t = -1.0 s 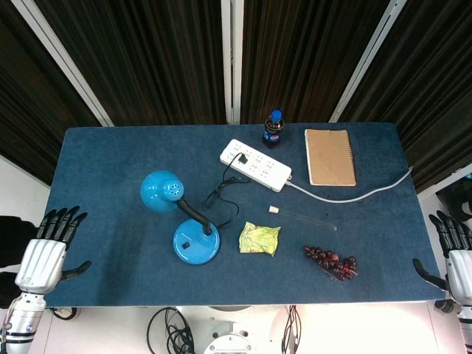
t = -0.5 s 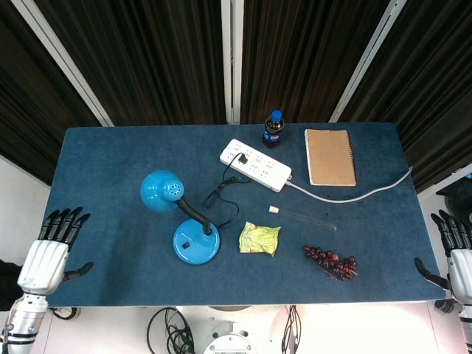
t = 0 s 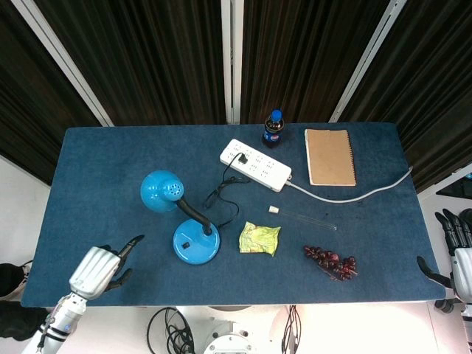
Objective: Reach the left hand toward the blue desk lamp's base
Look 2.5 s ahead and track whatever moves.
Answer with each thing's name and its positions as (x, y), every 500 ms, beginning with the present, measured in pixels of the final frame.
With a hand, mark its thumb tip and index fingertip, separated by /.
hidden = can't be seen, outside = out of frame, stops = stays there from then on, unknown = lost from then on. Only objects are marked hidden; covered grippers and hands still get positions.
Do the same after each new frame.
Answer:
left robot hand: (131, 270)/(143, 236) (152, 273)/(169, 243) (162, 273)/(182, 246) (164, 272)/(184, 246) (164, 270)/(184, 244) (161, 264)/(176, 239)

